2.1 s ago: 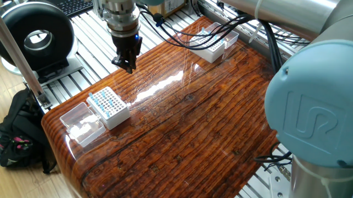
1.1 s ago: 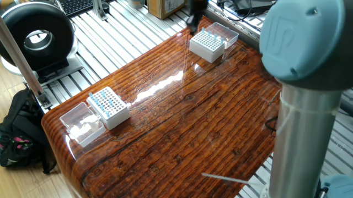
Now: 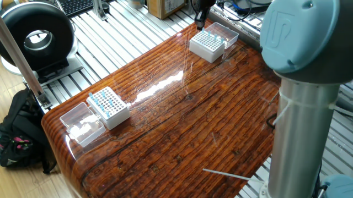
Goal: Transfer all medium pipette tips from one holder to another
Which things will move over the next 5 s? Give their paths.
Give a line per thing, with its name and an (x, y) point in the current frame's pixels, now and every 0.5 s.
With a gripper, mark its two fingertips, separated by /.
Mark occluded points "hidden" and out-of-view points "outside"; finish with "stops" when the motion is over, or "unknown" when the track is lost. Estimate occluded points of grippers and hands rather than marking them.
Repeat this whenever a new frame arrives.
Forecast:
blue pipette tip: (203, 32) (203, 32) (203, 32) (203, 32) (203, 32) (203, 32) (203, 32) (203, 32) (203, 32) (203, 32) (200, 24)

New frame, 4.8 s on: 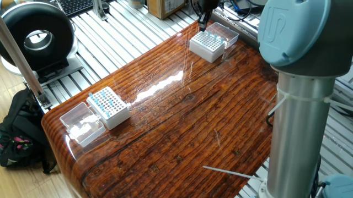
blue pipette tip: (203, 32) (197, 13) hidden hidden (151, 36) (151, 36) (151, 36) (124, 71) (126, 84) (126, 90) (124, 90)
gripper: (199, 21)/(200, 19) (191, 14)/(192, 12) (173, 19)/(174, 18) (151, 32)/(151, 32) (149, 33)/(149, 33) (138, 47)/(138, 46) (122, 66)/(123, 66) (123, 73)/(123, 73) (126, 81)/(127, 80) (122, 84)/(123, 83) (119, 87)/(119, 87)

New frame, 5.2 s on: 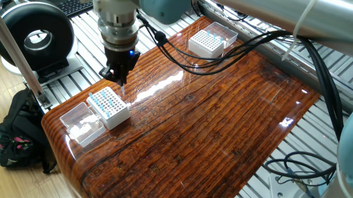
blue pipette tip: (123, 90) (119, 97) (119, 98) (119, 98) (121, 101) (121, 103) (122, 106) stops
gripper: (118, 89)/(118, 88) (118, 91)/(118, 91) (120, 93)/(120, 93) (120, 95)/(120, 95) (120, 96)/(121, 95) (120, 97)/(121, 97) (117, 101)/(126, 94) (117, 99)/(126, 92) (132, 82)/(139, 75) (146, 74)/(151, 68) (151, 71)/(156, 67)

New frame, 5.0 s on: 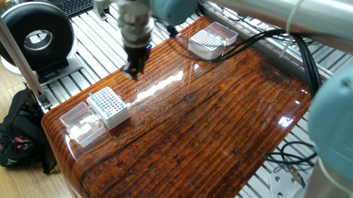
gripper: (150, 73)/(154, 68) (156, 67)/(163, 62) (177, 53)/(185, 45) (191, 47)/(199, 37) (195, 45)/(202, 35) (191, 46)/(198, 41) (197, 39)/(204, 34) (203, 33)/(210, 28) (203, 34)/(209, 28) stops

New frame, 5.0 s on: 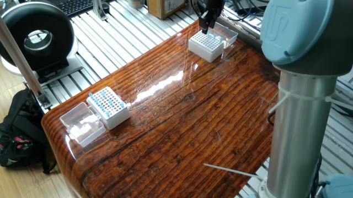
blue pipette tip: (208, 34) (208, 34) (208, 34) (208, 34) (208, 34) (208, 34) (208, 34) (208, 34) (208, 34) (197, 36) (150, 48)
gripper: (205, 34)/(210, 29) (205, 35)/(210, 30) (206, 35)/(210, 31) (206, 36)/(210, 32) (207, 35)/(208, 33) (206, 34)/(207, 33) (206, 29)/(207, 28) (205, 21)/(205, 21) (197, 20)/(197, 20) (194, 24)/(194, 24) (188, 22)/(188, 22)

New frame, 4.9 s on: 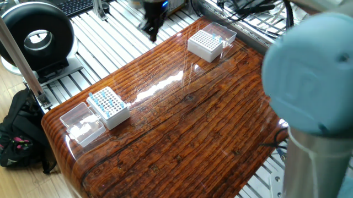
blue pipette tip: (153, 45) (135, 58) (117, 70) (114, 75) (113, 76) (113, 76) (113, 82) (114, 90) (114, 93) (115, 95) (116, 97)
gripper: (153, 41)/(153, 41) (144, 52)/(144, 52) (129, 59)/(130, 59) (109, 74)/(110, 74) (108, 82)/(109, 81) (111, 85)/(112, 85) (112, 87)/(113, 87) (113, 88)/(114, 87) (114, 89)/(115, 89) stops

